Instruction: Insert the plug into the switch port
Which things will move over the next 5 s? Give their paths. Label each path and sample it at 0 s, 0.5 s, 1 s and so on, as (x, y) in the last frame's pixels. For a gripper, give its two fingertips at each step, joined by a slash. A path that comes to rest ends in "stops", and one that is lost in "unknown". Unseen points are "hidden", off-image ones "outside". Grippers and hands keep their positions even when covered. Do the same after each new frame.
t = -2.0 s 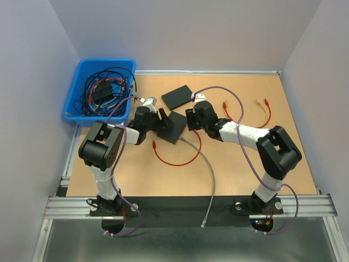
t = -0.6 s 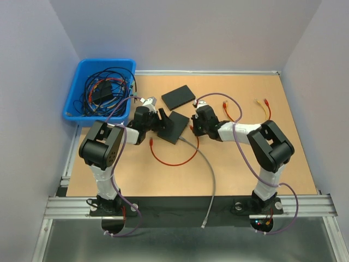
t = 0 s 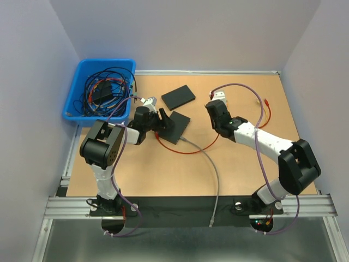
red ethernet cable: (194, 153) (218, 134) (230, 116) (218, 131) (201, 144) (188, 159) (185, 159) (181, 171) (177, 183) (177, 181) (179, 181)
grey ethernet cable: (218, 175) (219, 174) (227, 165) stops
robot's left gripper: (165, 125)/(174, 123) (165, 125)/(174, 123) (166, 125)/(174, 123) (166, 125)/(174, 123) (153, 126)/(164, 124) (167, 112)/(176, 114) (179, 114)/(188, 116) (168, 111)/(177, 117) (164, 113)/(173, 119) (171, 114)/(177, 119) (176, 117)/(176, 117)
robot's right gripper: (220, 119)/(220, 119) (236, 91)/(237, 91) (241, 68)/(242, 68) (233, 63)/(234, 63) (206, 102)/(206, 102) (193, 110)/(193, 109) (188, 112)/(188, 111) (182, 122)/(183, 121) (178, 128)/(178, 128) (177, 127)/(177, 127) (177, 128)/(177, 125)

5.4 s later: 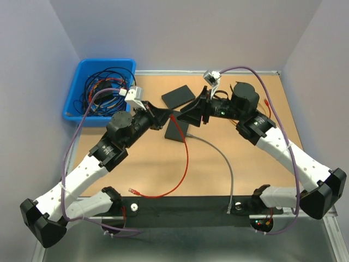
black network switch: (178, 127) (178, 127) (178, 127) (178, 127) (178, 127) (178, 127) (178, 127) (177, 127) (170, 129) (166, 130) (166, 131)
red ethernet cable: (181, 181) (184, 179) (185, 178) (185, 177) (184, 176) (187, 178) (191, 170) (191, 160) (179, 164) (171, 166) (176, 168)
grey ethernet cable: (228, 163) (228, 163) (228, 163) (228, 163) (228, 163) (228, 163) (228, 163) (227, 164) (221, 166) (216, 168) (217, 169)
robot's left gripper: (171, 110)/(171, 110) (169, 106)/(169, 106) (170, 108)/(170, 108) (170, 108)/(170, 108) (170, 108)/(170, 108) (164, 111)/(173, 109) (153, 114)/(164, 111) (159, 113)/(169, 111) (166, 116)/(174, 116) (165, 115)/(174, 115) (165, 118)/(173, 119)
robot's right gripper: (177, 116)/(180, 110) (174, 118)/(178, 113) (168, 121)/(171, 118) (169, 119)/(172, 116) (169, 116)/(170, 115) (174, 122)/(175, 121) (198, 126)/(199, 125) (200, 127)/(201, 127) (187, 132)/(188, 132) (179, 137)/(180, 137) (183, 134)/(184, 133)

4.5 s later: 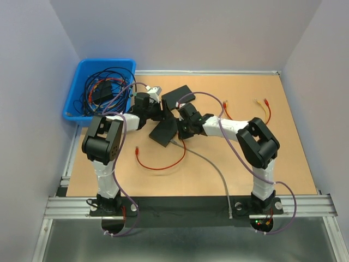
black network switch: (166, 130) (166, 131) (167, 131) (167, 131) (166, 131) (166, 131) (166, 131) (166, 131) (164, 130) (162, 128) (159, 126)
red ethernet cable: (171, 166) (176, 168) (178, 172) (176, 170) (173, 170) (173, 171) (174, 172) (175, 172) (173, 174) (170, 171) (168, 167)
grey ethernet cable: (216, 168) (217, 169) (218, 169) (218, 169) (217, 169) (216, 169) (216, 169) (216, 169) (213, 170) (210, 170) (208, 168)
robot's left gripper: (165, 115)/(174, 115) (165, 118)/(173, 119) (164, 120)/(172, 121) (165, 120)/(172, 121) (165, 120)/(172, 121) (165, 120)/(172, 121) (165, 120)/(172, 121) (165, 119)/(172, 120) (164, 119)/(171, 119) (161, 117)/(168, 117) (158, 115)/(165, 115)
robot's right gripper: (179, 137)/(180, 137) (183, 134)/(184, 133) (184, 141)/(185, 141) (181, 140)/(182, 140) (180, 141)/(181, 140) (179, 140)/(180, 140) (179, 140)/(180, 139) (178, 140)/(178, 139) (176, 139)/(177, 138) (174, 136)/(175, 135) (171, 133)/(172, 133)

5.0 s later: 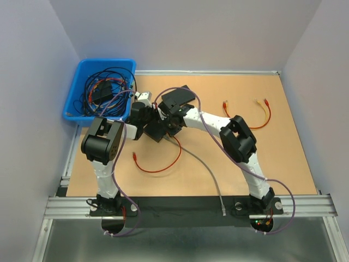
black network switch: (159, 126) (159, 126) (159, 125) (158, 124) (161, 126) (169, 129) (172, 131) (172, 131) (172, 131) (171, 129) (159, 133)
red ethernet cable: (168, 167) (168, 169) (168, 167) (166, 165) (169, 166) (176, 174) (179, 177) (179, 177) (179, 177) (173, 174) (149, 176)
grey ethernet cable: (208, 168) (208, 168) (206, 167) (205, 166) (208, 169) (214, 174) (216, 177) (216, 177) (216, 177) (211, 178) (188, 188)
robot's left gripper: (158, 115)/(165, 115) (157, 115)/(164, 114) (157, 114)/(164, 114) (154, 113)/(161, 112) (154, 114)/(162, 112) (169, 121)/(176, 120) (166, 112)/(174, 111) (151, 128)/(161, 126) (154, 148)/(163, 145) (155, 142)/(163, 138) (143, 132)/(152, 127)
robot's right gripper: (171, 133)/(172, 133) (169, 135)/(169, 134) (168, 134)/(169, 133) (166, 131)/(166, 131) (167, 132)/(168, 132) (167, 117)/(172, 113) (183, 118)/(193, 114) (188, 116)/(199, 115) (182, 123)/(191, 122) (180, 126)/(188, 125) (170, 133)/(177, 133)

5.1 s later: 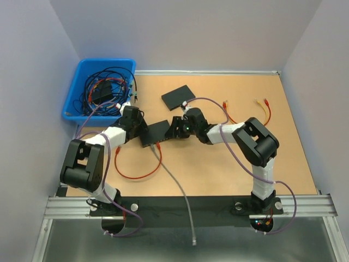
black network switch: (155, 134) (145, 134) (139, 136) stops
black network switch: (178, 97) (178, 97) (178, 97) (178, 97) (178, 97) (179, 97) (180, 96) (180, 105) (181, 117) (182, 122) (182, 122)
red ethernet cable: (143, 176) (123, 176) (111, 176) stops
grey ethernet cable: (182, 191) (153, 197) (140, 201) stops
robot's left gripper: (139, 132)/(147, 128) (126, 131)/(136, 127) (129, 130)/(139, 126) (136, 120)/(146, 116) (155, 107)/(164, 104) (160, 108)/(168, 105) (163, 105)/(171, 103) (167, 116)/(175, 114) (176, 135)/(184, 133) (176, 140)/(184, 138) (174, 141)/(183, 139)
robot's right gripper: (165, 135)/(172, 135) (152, 140)/(159, 141) (148, 145)/(154, 145) (166, 130)/(174, 130) (195, 103)/(203, 106) (192, 92)/(199, 96) (189, 92)/(193, 94) (189, 104)/(193, 105) (191, 113)/(195, 114) (191, 116)/(199, 118) (204, 115)/(213, 116)

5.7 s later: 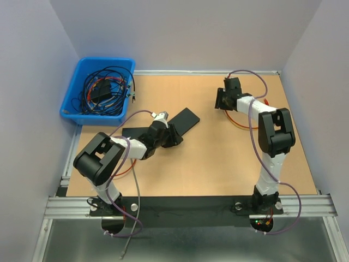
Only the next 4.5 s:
red ethernet cable: (250, 127) (250, 127) (250, 128) (245, 131) (233, 134) (221, 137) (213, 141) (204, 145) stops
yellow ethernet cable: (246, 129) (246, 129) (246, 129) (242, 128) (234, 127) (225, 127) (221, 126) stops
robot's left gripper: (175, 141)/(182, 139) (177, 140)/(184, 138) (177, 139)/(184, 138) (177, 139)/(184, 138) (171, 144)/(178, 143) (170, 131)/(175, 133) (176, 130)/(180, 134) (187, 129)/(191, 134) (188, 127)/(191, 132) (188, 125)/(192, 129)
robot's right gripper: (217, 106)/(224, 107) (221, 106)/(228, 106) (222, 108)/(226, 108) (220, 107)/(220, 107) (209, 116)/(210, 116) (210, 125)/(210, 125) (210, 131)/(210, 131) (195, 139)/(195, 139) stops

